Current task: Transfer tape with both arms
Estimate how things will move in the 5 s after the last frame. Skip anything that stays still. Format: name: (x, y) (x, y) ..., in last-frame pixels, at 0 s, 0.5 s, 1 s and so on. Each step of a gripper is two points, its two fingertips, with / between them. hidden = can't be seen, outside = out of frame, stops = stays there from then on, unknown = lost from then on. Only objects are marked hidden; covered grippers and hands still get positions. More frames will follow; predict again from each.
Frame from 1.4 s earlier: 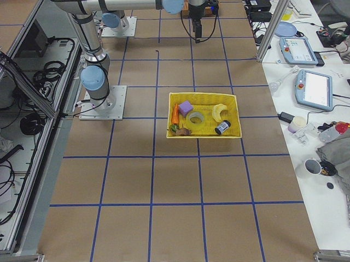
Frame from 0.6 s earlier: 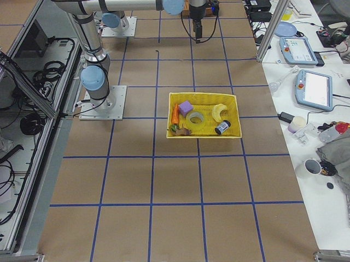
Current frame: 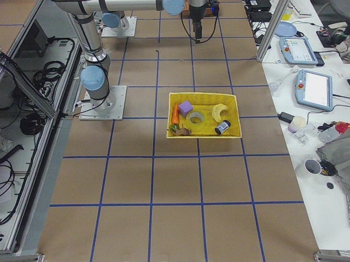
yellow tape roll: (195, 119) (195, 119) (195, 119) (195, 119) (195, 119) (195, 119) (199, 112) (205, 101) (209, 90) (209, 75) (209, 61)
robot's right gripper: (196, 33)/(198, 44) (197, 34)/(199, 45) (199, 41)/(201, 52) (200, 69)/(207, 81) (200, 108)/(210, 120) (197, 120)/(206, 131) (198, 125)/(201, 129) (208, 117)/(210, 120) (216, 91)/(219, 94) (215, 68)/(216, 70) (213, 59)/(214, 61)

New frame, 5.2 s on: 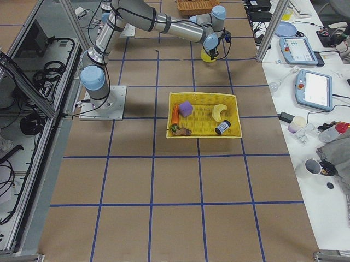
robot's left gripper: outside/(190, 2) outside/(190, 2) outside/(190, 2) outside/(192, 2) (196, 7)/(196, 14) (204, 25)/(204, 32) (209, 37)/(209, 43) (210, 46)/(210, 52) (208, 49)/(209, 55) (208, 51)/(209, 53) (209, 41)/(210, 42)
robot's right gripper: (211, 58)/(212, 60) (209, 58)/(211, 62) (210, 46)/(214, 55) (206, 37)/(209, 46) (197, 31)/(198, 41) (193, 32)/(194, 42) stops

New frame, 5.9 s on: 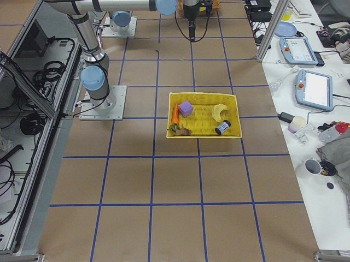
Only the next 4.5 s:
robot's left gripper: (200, 3)/(199, 4) outside outside/(194, 1) outside/(200, 2) outside/(202, 5) outside/(195, 5) outside/(189, 2) outside stops

